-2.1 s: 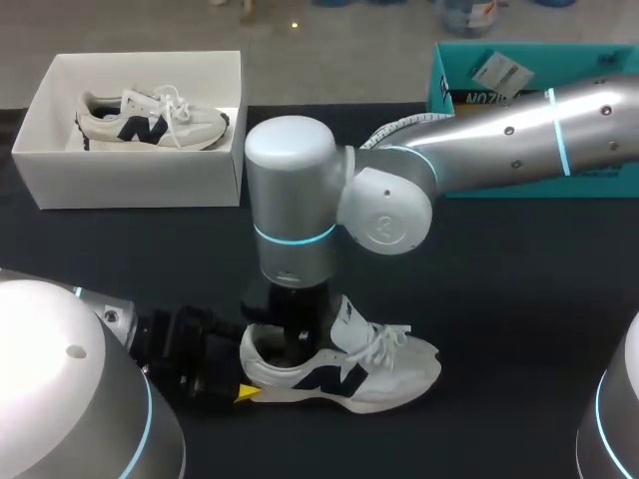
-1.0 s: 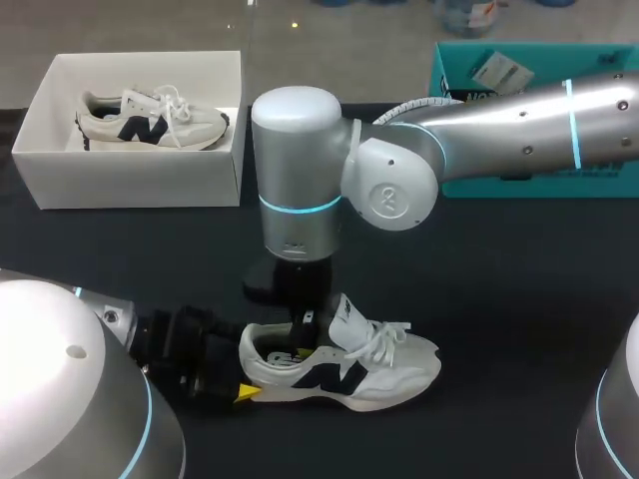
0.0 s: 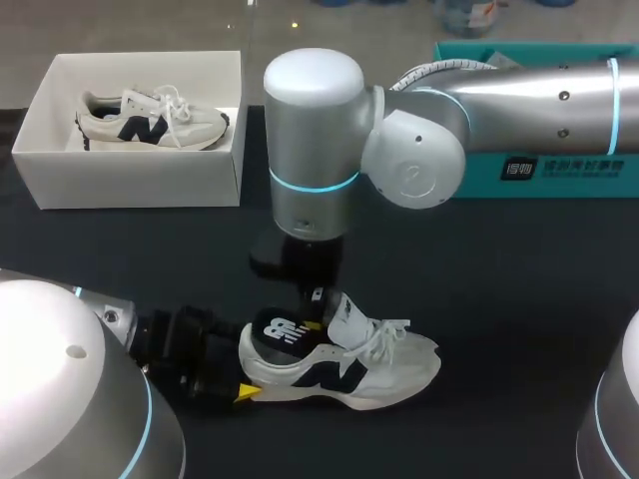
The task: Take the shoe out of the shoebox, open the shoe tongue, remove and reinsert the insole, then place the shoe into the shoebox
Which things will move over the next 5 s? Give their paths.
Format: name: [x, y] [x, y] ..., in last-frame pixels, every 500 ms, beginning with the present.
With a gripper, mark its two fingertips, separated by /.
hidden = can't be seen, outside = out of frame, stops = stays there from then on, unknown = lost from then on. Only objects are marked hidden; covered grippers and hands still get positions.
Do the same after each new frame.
black and blue insole: [335, 353] [335, 353] [335, 354] [335, 354] [335, 354] [333, 350] [325, 340] [318, 330] [307, 301] [295, 245] [300, 199]
robot's right gripper: [315, 328]/[315, 328] [312, 340]/[317, 322] [311, 342]/[314, 328] [307, 340]/[310, 327] [302, 336]/[305, 320] [295, 343]/[297, 328] [299, 335]/[299, 334] [298, 312]/[298, 311] [283, 268]/[283, 267] [268, 191]/[269, 190] [268, 161]/[269, 160]

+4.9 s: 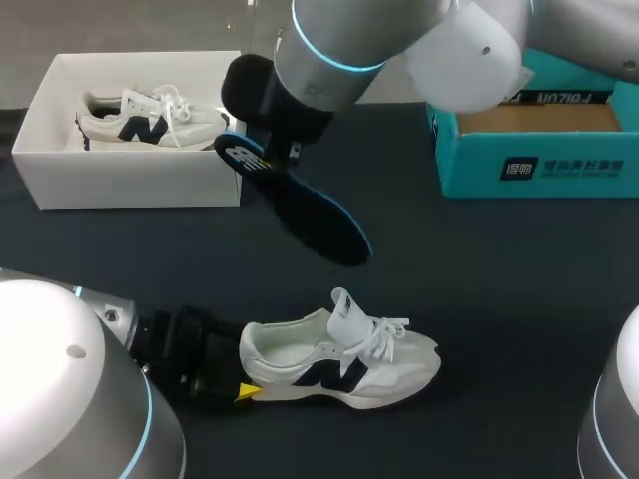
black and blue insole: [300, 203] [301, 196] [293, 184] [298, 145] [307, 121] [318, 113] [334, 104] [349, 96] stops
robot's left gripper: [263, 348]/[260, 390] [263, 348]/[260, 390] [263, 348]/[260, 390] [263, 348]/[260, 390] [263, 348]/[260, 390] [263, 348]/[260, 390] [263, 348]/[260, 390] [263, 348]/[260, 390] [261, 344]/[257, 393] [242, 344]/[232, 395] [225, 324]/[200, 375]
robot's right gripper: [267, 161]/[267, 160] [269, 162]/[269, 161] [259, 149]/[260, 149] [285, 101]/[285, 100] [301, 75]/[301, 74] [302, 64]/[303, 63] [333, 43]/[333, 42] [356, 36]/[356, 36] [350, 33]/[351, 33] stops

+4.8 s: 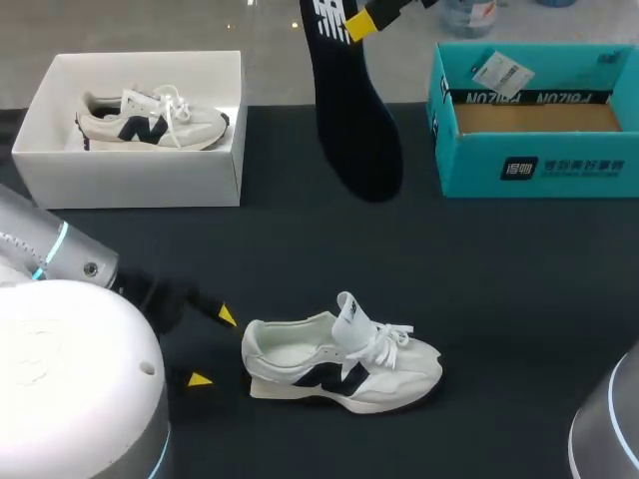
white sneaker with black logo: [340, 362] [340, 362] [340, 362] [340, 362] [340, 362] [340, 362] [340, 362] [340, 362] [335, 361] [326, 360] [319, 361]
black and blue insole: [351, 94] [351, 94] [355, 92] [362, 87] [363, 85] [363, 85] [363, 85] [363, 85] [363, 85] [367, 82] [376, 76]
robot's left gripper: [230, 330]/[210, 381] [221, 315]/[196, 367] [221, 315]/[199, 368] [221, 315]/[199, 369] [263, 298]/[241, 353] [293, 294]/[275, 347] [308, 297]/[294, 344] [311, 328]/[304, 347] [311, 329]/[310, 332] [319, 305]/[317, 307] [324, 307]/[321, 309]
robot's right gripper: [351, 33]/[351, 33] [351, 33]/[351, 33] [351, 33]/[351, 33] [362, 24]/[362, 23] [360, 22]/[360, 22] [360, 22]/[360, 21] [360, 22]/[361, 22] [360, 22]/[361, 22] [361, 22]/[361, 22] [361, 22]/[361, 22] [366, 15]/[367, 14]

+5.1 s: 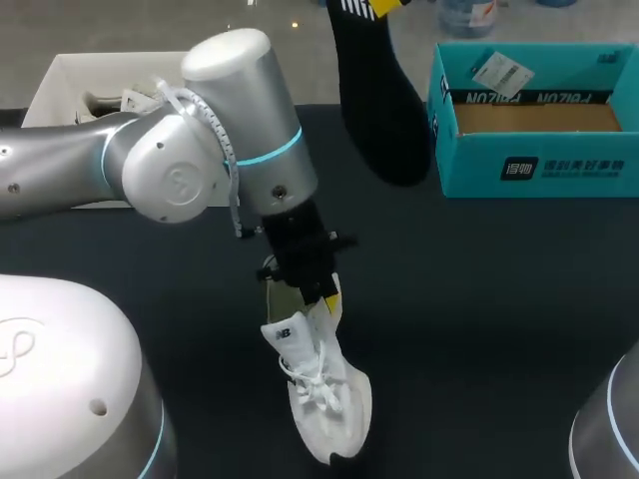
white sneaker with black logo: [318, 361] [323, 371] [329, 381] [338, 385] stops
black and blue insole: [377, 75] [390, 71] [402, 68] stops
robot's left gripper: [328, 310]/[325, 311] [340, 327]/[336, 328] [349, 340]/[345, 340] [381, 323]/[358, 330] [363, 255]/[319, 290] [312, 238]/[279, 287] [278, 232]/[268, 290] [275, 216]/[289, 269] [302, 220]/[310, 268] [337, 218]/[338, 262] [336, 215]/[337, 259]
robot's right gripper: [374, 10]/[375, 10] outside stops

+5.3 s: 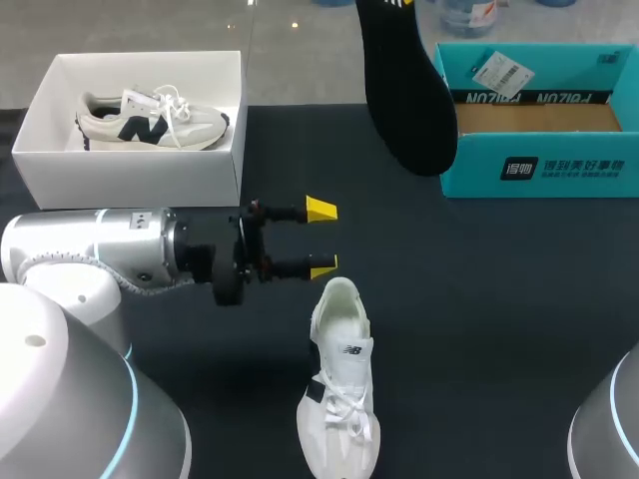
black and blue insole: [404, 67] [405, 104] [407, 141] [404, 176] [387, 197] [367, 202] [362, 211] [357, 219] [355, 226] stops
robot's left gripper: [335, 215]/[336, 259] [350, 214]/[349, 254] [362, 203]/[361, 241] [352, 193]/[355, 229] [348, 200]/[350, 230] [365, 209]/[365, 232] [365, 221]/[365, 224] [359, 226]/[359, 228] [356, 232]/[355, 234] [353, 236]/[352, 238] [351, 237]/[350, 239]
robot's right gripper: outside [416, 24]/[416, 24] [426, 89]/[426, 89] [421, 117]/[421, 117] [402, 142]/[402, 143] [380, 145]/[380, 146] [379, 147]/[379, 147] [390, 138]/[403, 144] [391, 117]/[420, 107] [385, 119]/[419, 99] [364, 147]/[399, 125]

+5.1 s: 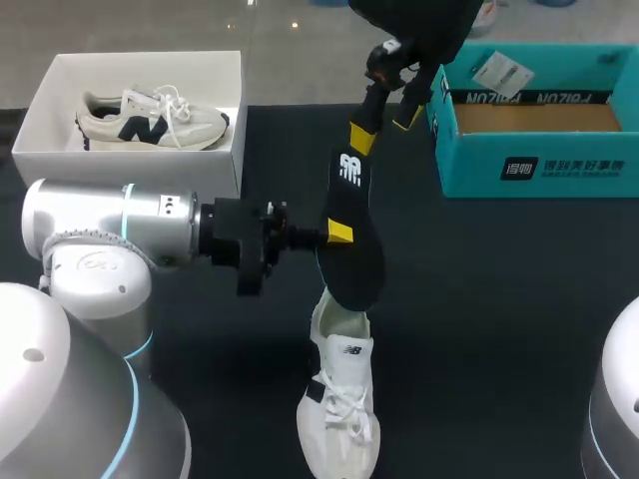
black and blue insole: [350, 229] [351, 223] [351, 223] [345, 233] [339, 236] [339, 231] [339, 223] [336, 211] [338, 202] stops
robot's left gripper: [352, 237]/[351, 239] [354, 225]/[353, 227] [353, 231]/[352, 233] [352, 234]/[351, 237] [341, 237]/[340, 241] [339, 227]/[338, 232] [338, 221]/[337, 225] [336, 213]/[335, 216] [339, 190]/[339, 192] [344, 189]/[345, 189] [342, 181]/[342, 180]

